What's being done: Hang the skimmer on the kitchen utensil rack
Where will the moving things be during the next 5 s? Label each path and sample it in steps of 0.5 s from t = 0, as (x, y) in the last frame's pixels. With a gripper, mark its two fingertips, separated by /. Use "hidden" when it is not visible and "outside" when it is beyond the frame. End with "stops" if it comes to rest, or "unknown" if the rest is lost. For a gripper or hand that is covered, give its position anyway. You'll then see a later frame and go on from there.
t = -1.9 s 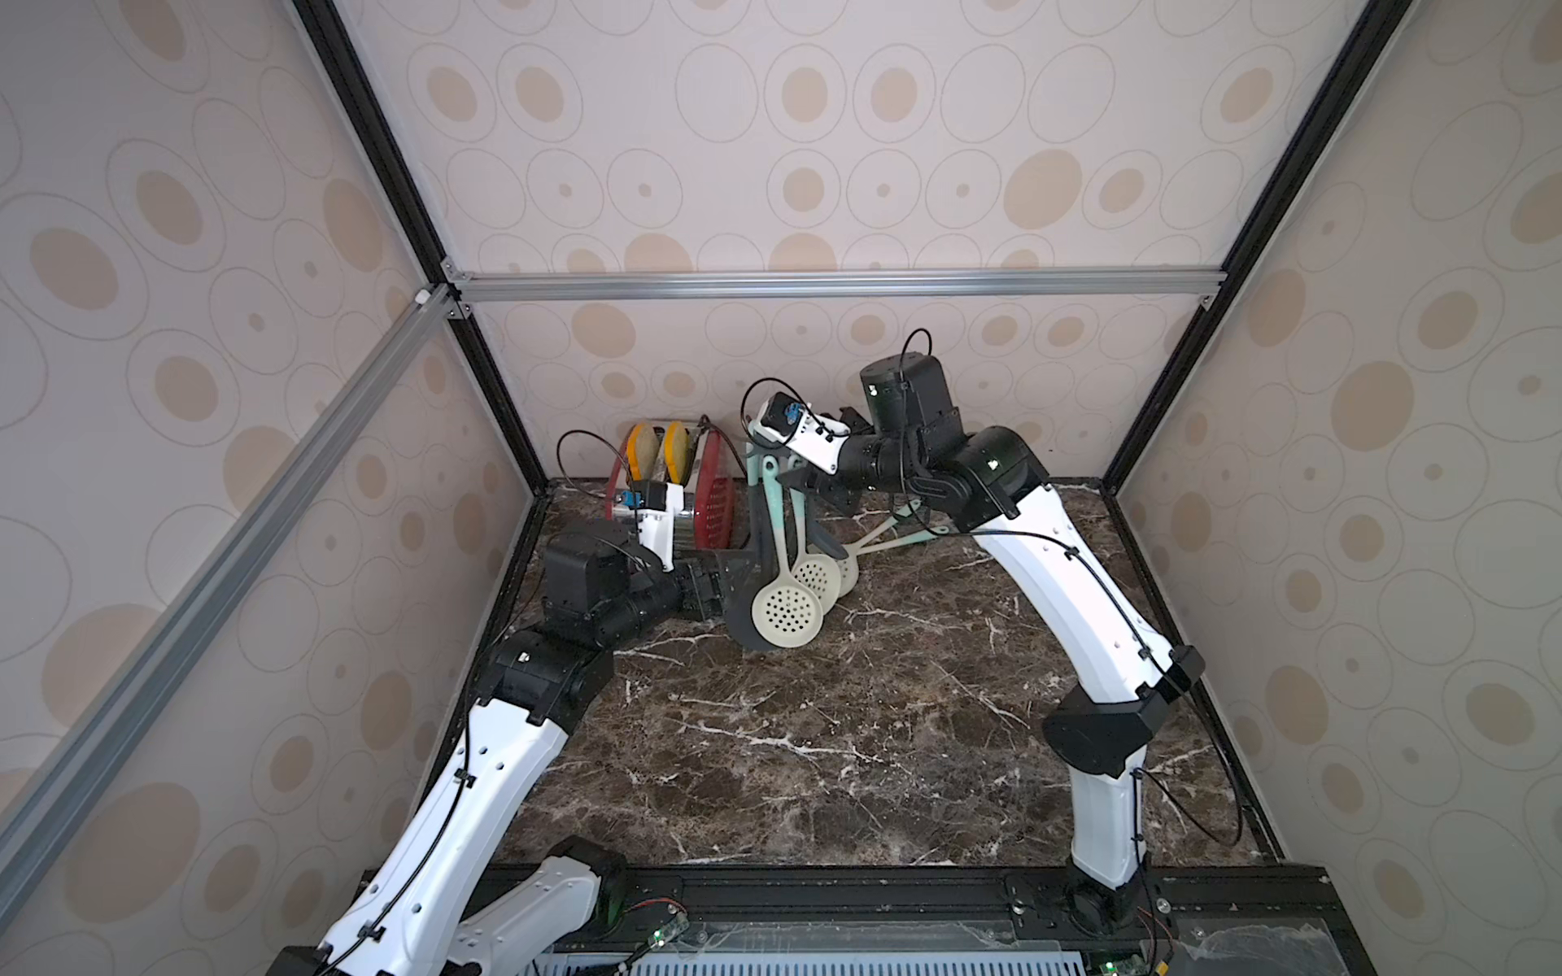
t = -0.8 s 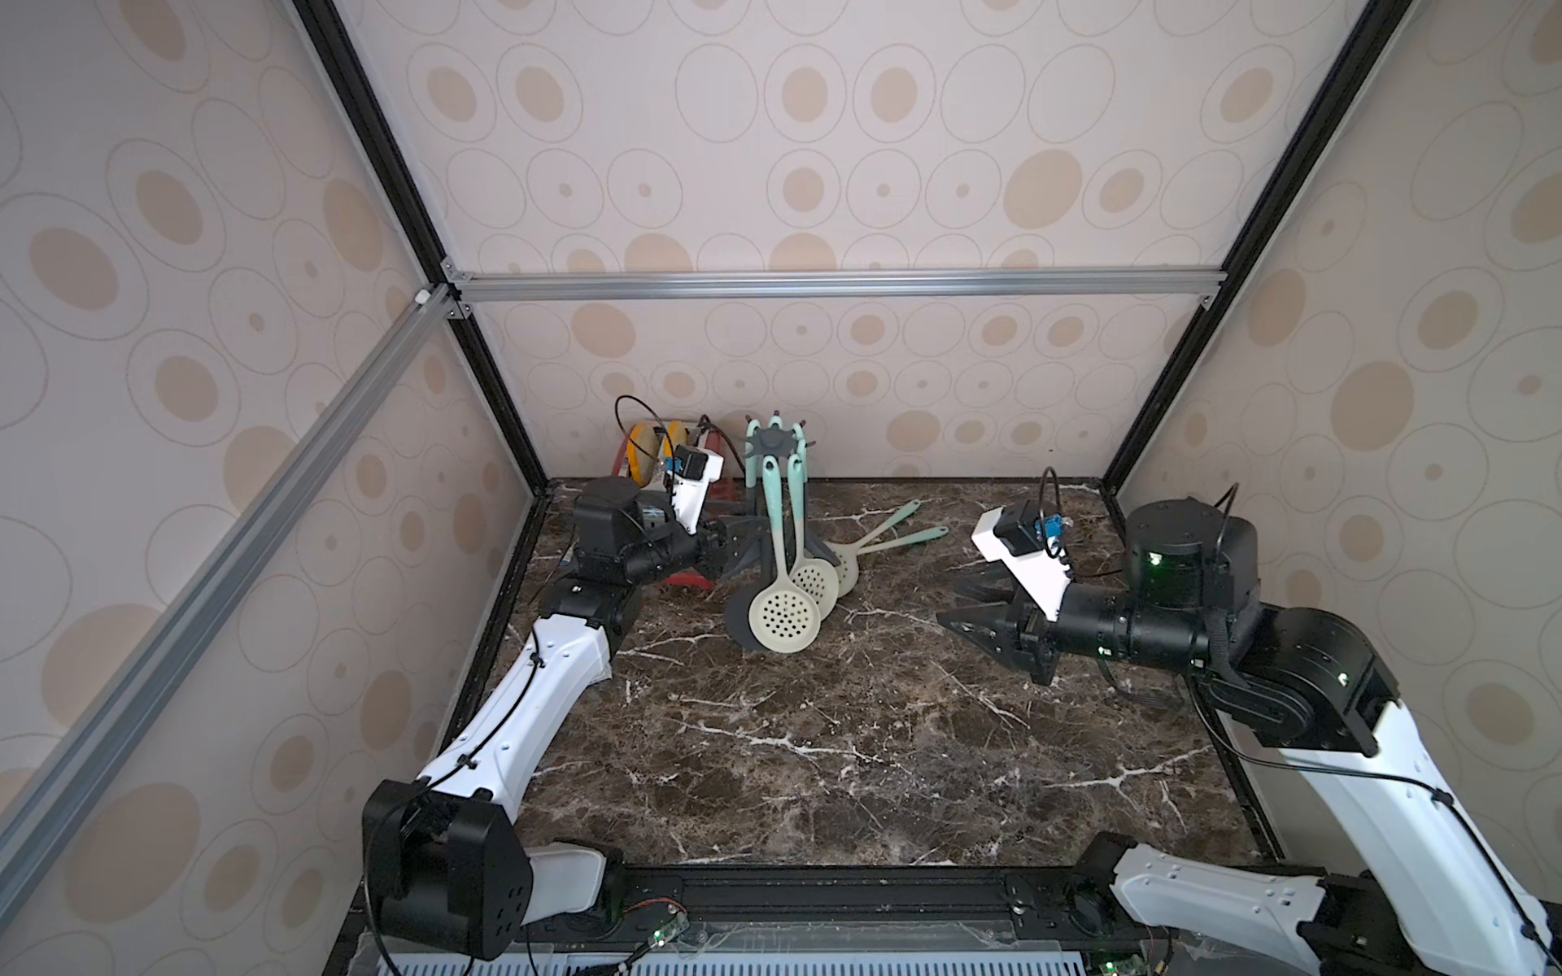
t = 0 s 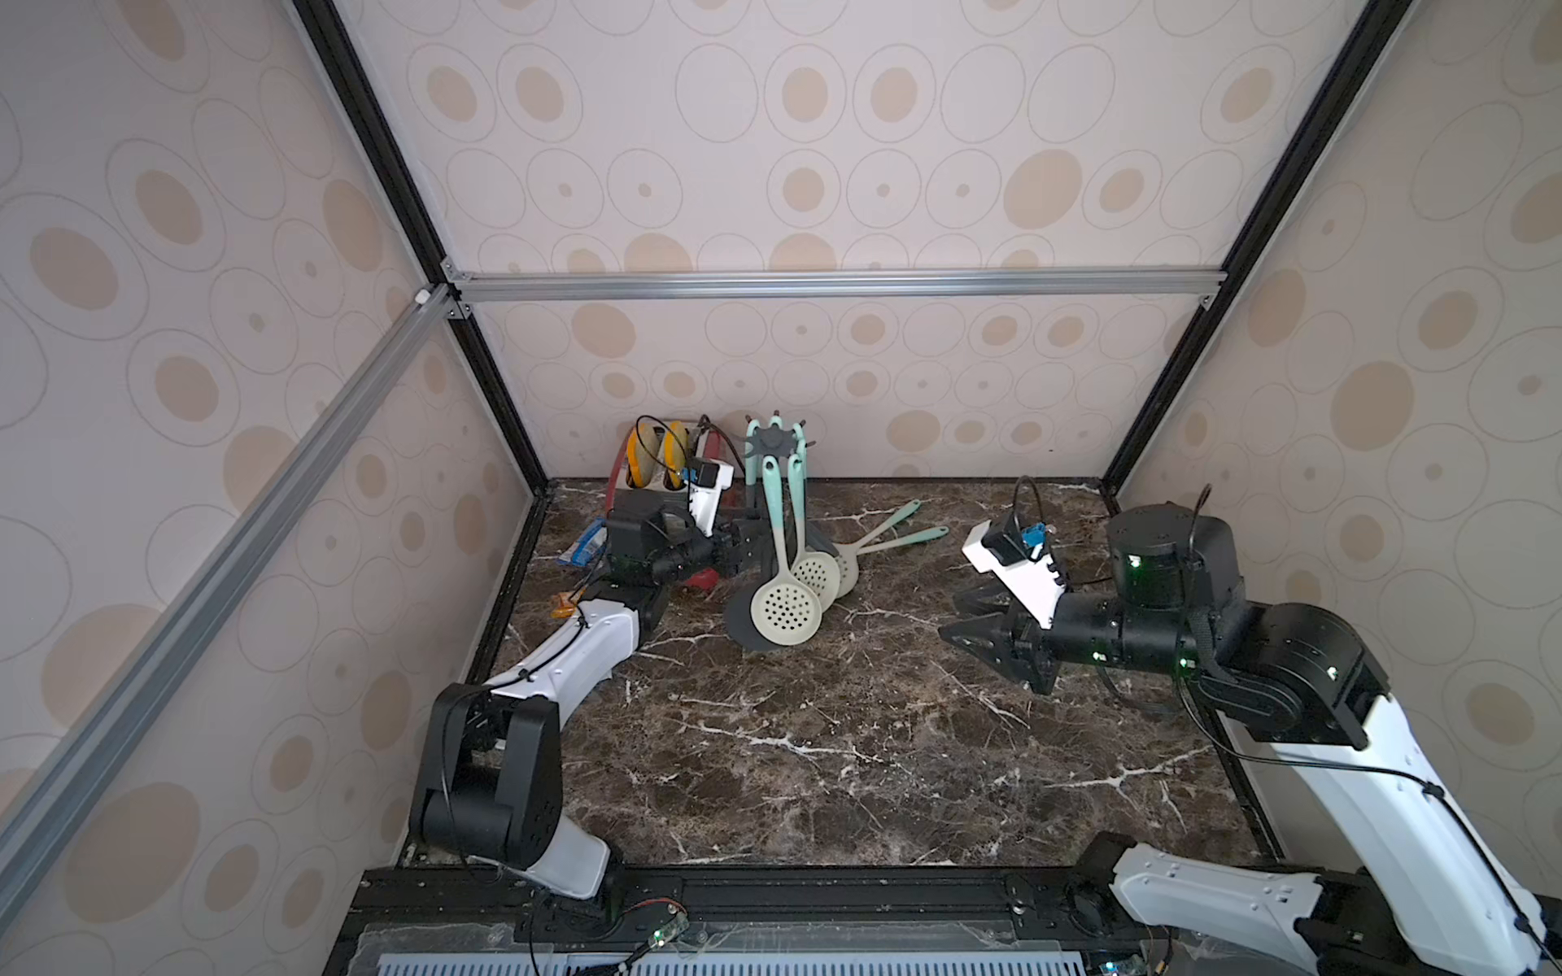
dark grey utensil rack: (771, 547) (771, 547) (769, 547) (738, 559) (727, 558) (727, 558) (739, 561) stops
grey spatula with mint handle: (744, 537) (744, 537) (739, 532) (703, 540) (693, 542) stops
robot's left gripper: (759, 517)/(776, 526) (774, 528)/(789, 536) (776, 529)/(787, 535) (735, 539)/(747, 538) (734, 544)/(746, 541) (678, 574)/(719, 559) (674, 619)/(731, 611) (663, 669)/(731, 662) (690, 671)/(744, 665) (682, 674)/(735, 668) (674, 674)/(727, 668)
robot's right gripper: (938, 631)/(952, 607) (935, 636)/(949, 613) (938, 649)/(952, 629) (954, 646)/(970, 634) (971, 654)/(991, 643) (936, 647)/(1000, 633) (889, 596)/(921, 605) (844, 554)/(873, 570) (833, 575)/(852, 588) (839, 578)/(843, 581) (847, 568)/(855, 572)

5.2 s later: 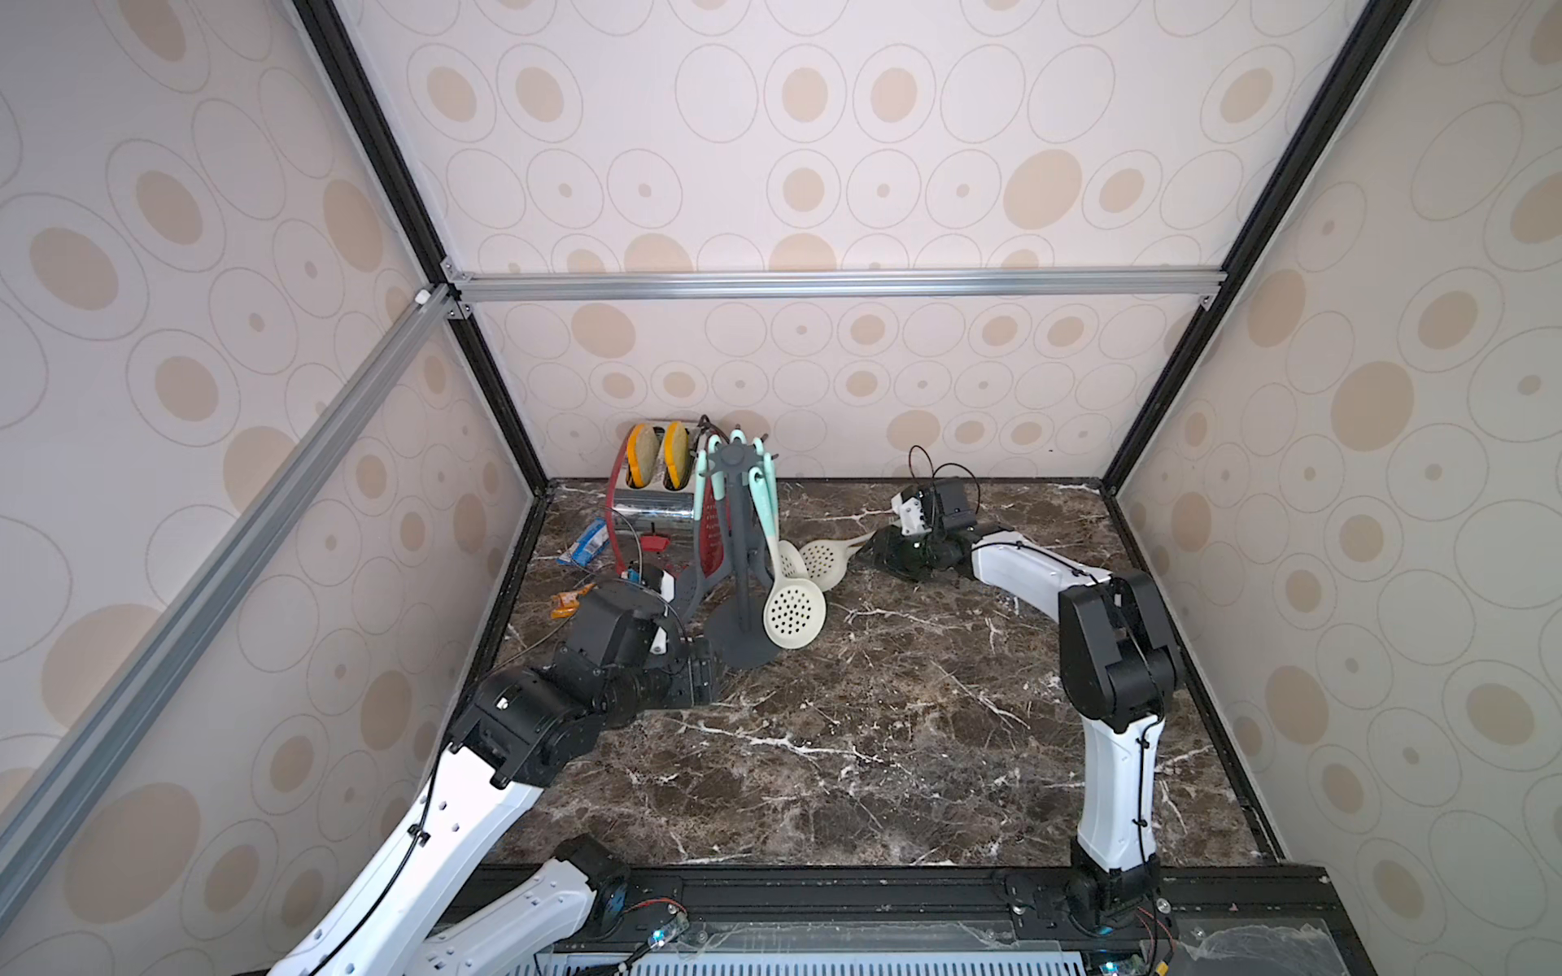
robot's left gripper: (669, 661)/(723, 655) (675, 628)/(723, 616) (680, 636)/(727, 625) (684, 642)/(730, 632) (683, 641)/(730, 632) (681, 640)/(728, 632) (678, 645)/(725, 637) (672, 643)/(720, 636) (693, 544)/(731, 530) (680, 498)/(716, 482) (680, 501)/(716, 484)
robot's right gripper: (857, 555)/(874, 566) (894, 524)/(909, 536) (913, 537)/(932, 548) (901, 532)/(927, 546) (897, 534)/(924, 547) (900, 538)/(922, 547) (918, 555)/(926, 557) (914, 566)/(937, 575) (886, 532)/(904, 552) stops

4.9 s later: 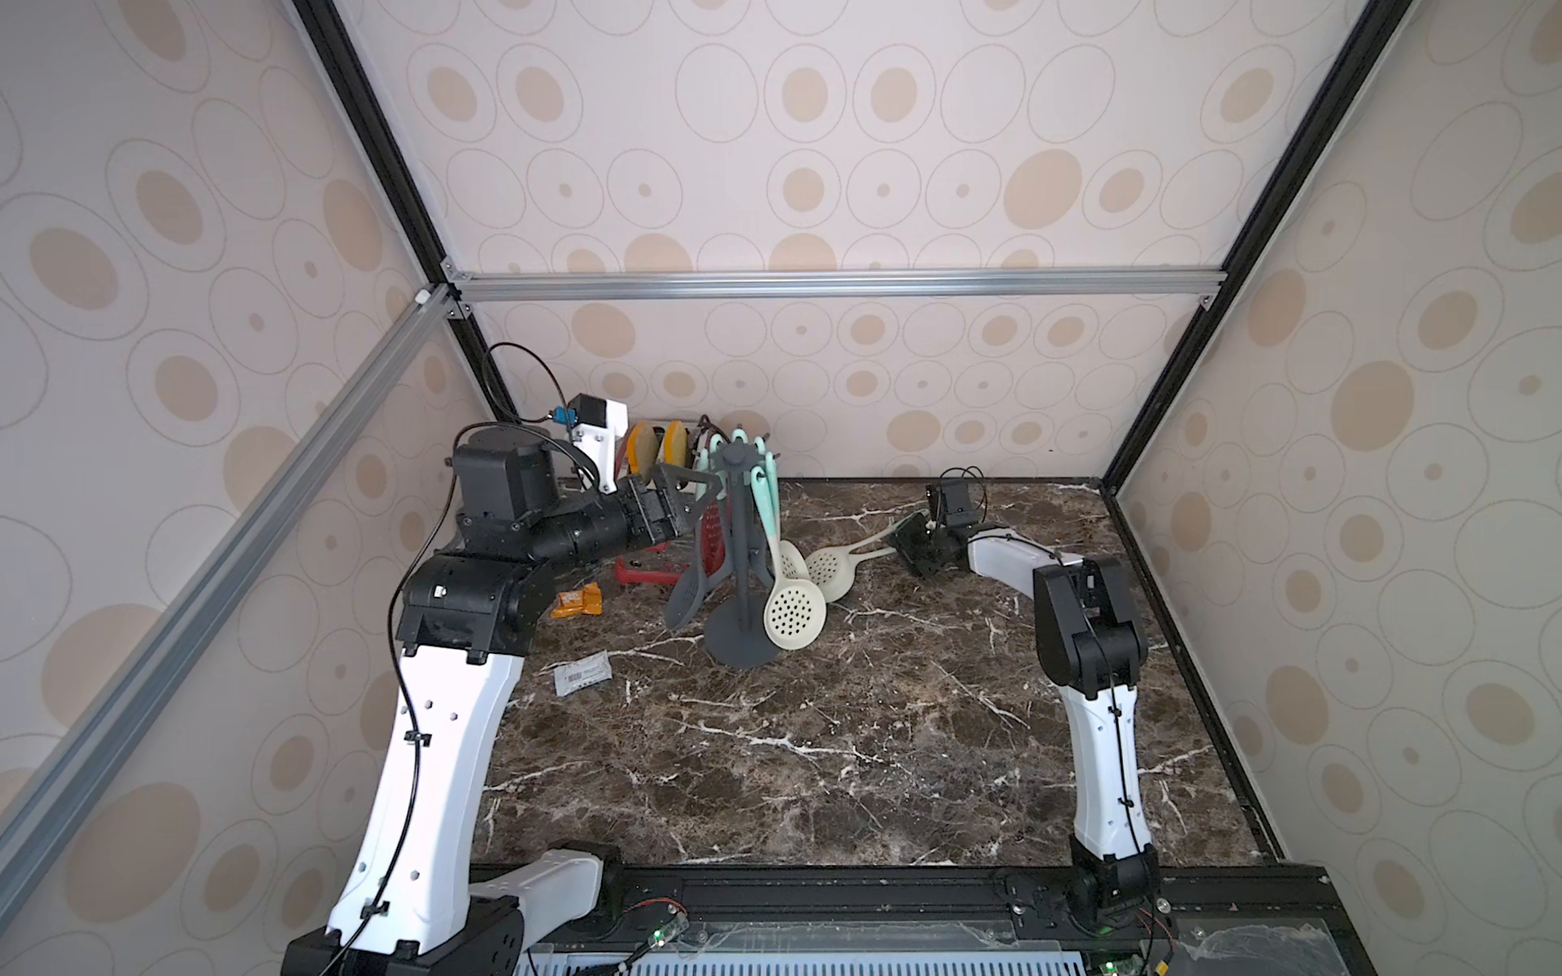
cream skimmer with mint handle: (862, 561) (901, 571) (947, 582) (992, 594) (957, 600) (911, 606) (872, 607) (857, 596) (857, 588) (875, 587) (886, 588)
cream skimmer with mint handle: (857, 551) (861, 564) (866, 579) (871, 593) stops
robot's left gripper: (680, 500)/(716, 483) (680, 504)/(716, 488) (652, 557)/(699, 549) (672, 567)/(717, 564) (771, 547)/(817, 558) (838, 529)/(884, 543) (879, 535)/(895, 540) (840, 519)/(847, 520) (859, 503)/(861, 508) (827, 495)/(846, 510) (769, 486)/(818, 502)
robot's right gripper: (884, 540)/(894, 558) (887, 542)/(890, 547) (936, 563)/(940, 567) (990, 564)/(994, 564) (942, 574)/(946, 572) (887, 578)/(892, 577) (863, 580)/(867, 578) (892, 573)/(923, 552) (857, 586)/(842, 557) (826, 585)/(826, 584) (851, 574)/(854, 573)

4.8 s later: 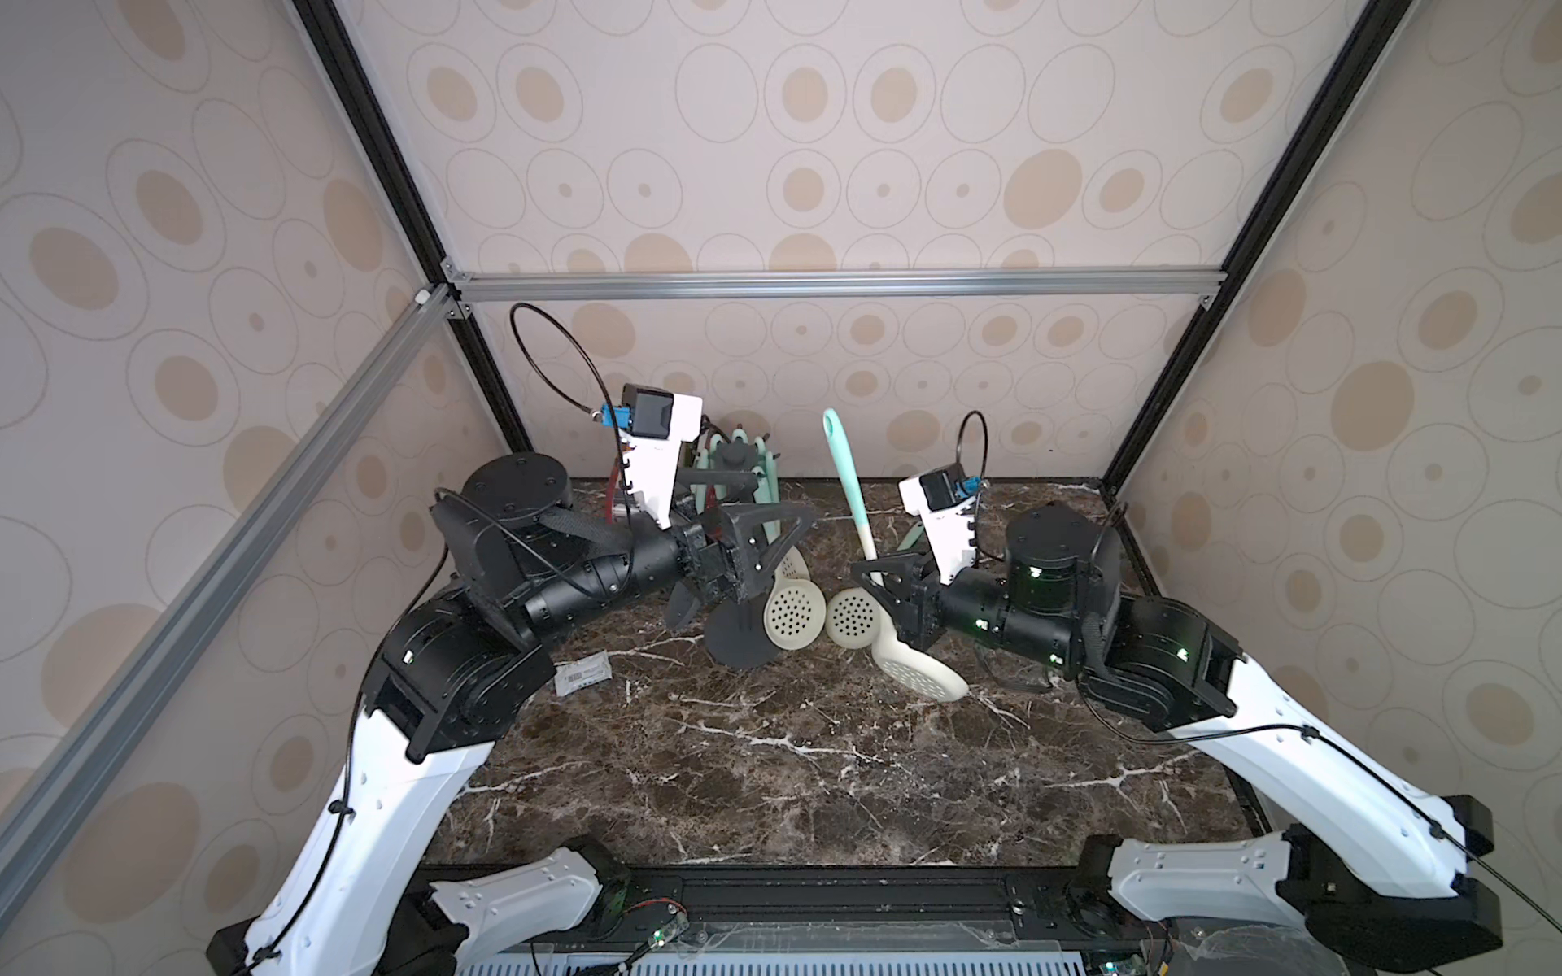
cream skimmer with mint handle: (888, 588) (883, 588) (871, 586) (874, 600) (840, 649) (823, 652) (807, 655) (793, 660) (785, 664) (782, 664) (721, 695)
robot's left gripper: (763, 484)/(812, 508) (776, 494)/(823, 504) (800, 489)/(840, 490) (828, 488)/(831, 487) (818, 512)/(821, 514) (808, 526)/(814, 530) (773, 570)/(795, 577) (733, 553)/(771, 560) (762, 556)/(792, 561) (782, 558)/(786, 559) (711, 595)/(718, 596)
robot's right gripper: (852, 571)/(855, 570) (854, 576)/(857, 574) (843, 574)/(846, 573) (838, 577)/(843, 576) (838, 591)/(854, 558) (798, 606)/(798, 605) (799, 580)/(801, 578) (779, 592)/(782, 591) (768, 595)/(771, 594) (770, 594)/(772, 593) (835, 579)/(880, 557)

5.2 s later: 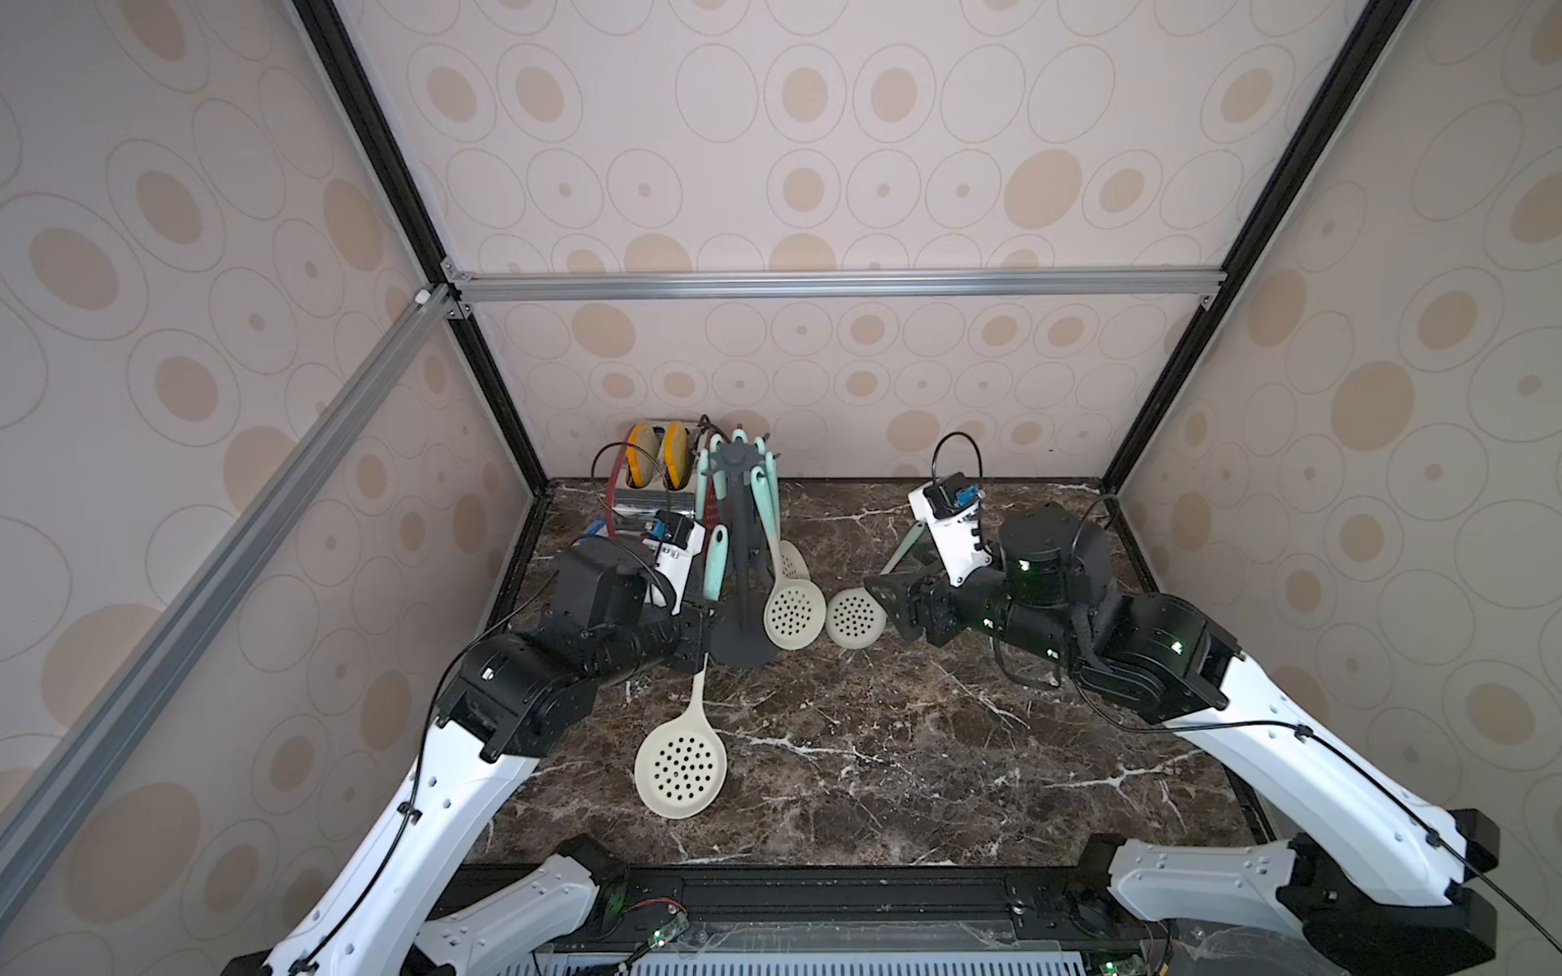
cream skimmer with mint handle: (691, 710) (686, 664) (685, 641) (693, 638) (698, 635) (703, 629) (705, 611) (725, 561) stops
robot's left gripper: (712, 606)/(719, 608) (702, 562)/(709, 563) (697, 542)/(703, 543) (704, 541)/(710, 541) (708, 541)/(714, 541) (719, 539)/(724, 539) (707, 531)/(721, 532) (661, 562)/(705, 564) (663, 631)/(716, 650) (671, 634)/(725, 655) (647, 633)/(707, 652)
robot's right gripper: (866, 580)/(910, 557) (883, 608)/(923, 580) (882, 615)/(921, 586) (882, 617)/(920, 588) (882, 617)/(919, 590) (881, 620)/(918, 592) (881, 621)/(918, 594) (923, 597)/(978, 590) (897, 599)/(934, 620) (874, 574)/(894, 597) (867, 575)/(868, 575)

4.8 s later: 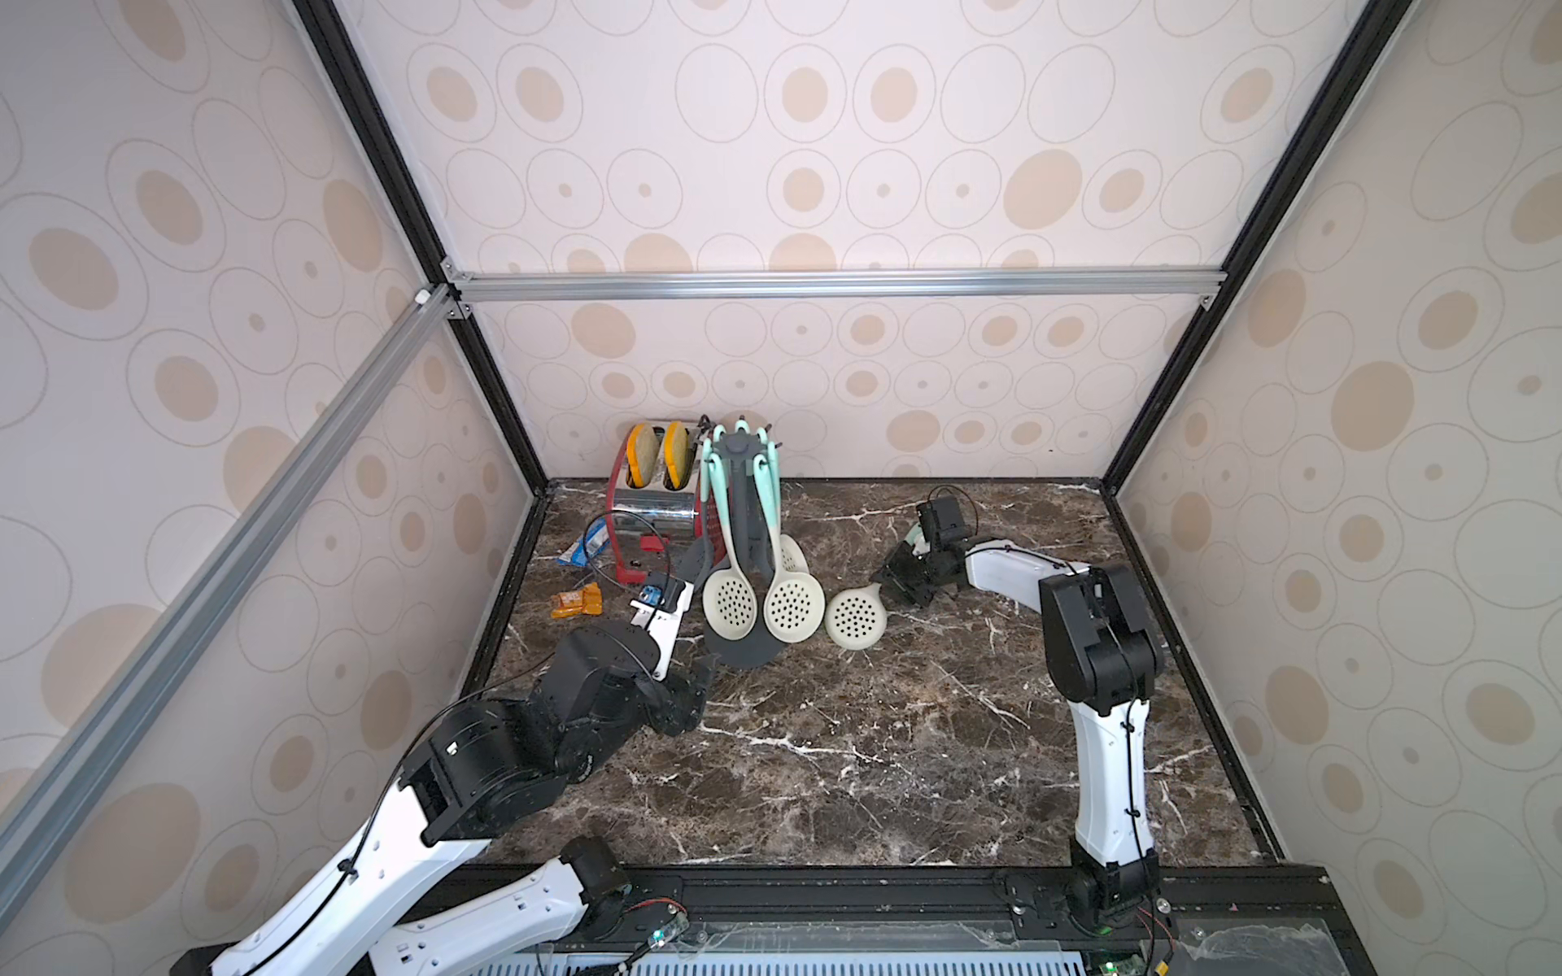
cream skimmer with mint handle: (869, 595) (910, 593) (966, 598) (970, 601) (939, 602) (879, 582) (863, 591) (868, 601) (879, 612) (890, 633) (885, 637)
robot's left gripper: (663, 639)/(718, 659) (634, 608)/(701, 628) (768, 530)/(834, 550) (879, 510)/(936, 524) (915, 519)/(941, 524) (895, 510)/(905, 512) (876, 493)/(880, 498) (875, 494)/(877, 500) (873, 494)/(877, 499) (771, 486)/(826, 505) (801, 492)/(843, 497)
robot's right gripper: (871, 579)/(879, 590) (902, 572)/(903, 573) (968, 579)/(970, 579) (945, 601)/(947, 601) (913, 609)/(915, 609) (907, 613)/(956, 594) (857, 608)/(856, 570) (853, 584)/(836, 562) (842, 580)/(840, 577) (887, 579)/(892, 577) (853, 581)/(860, 578)

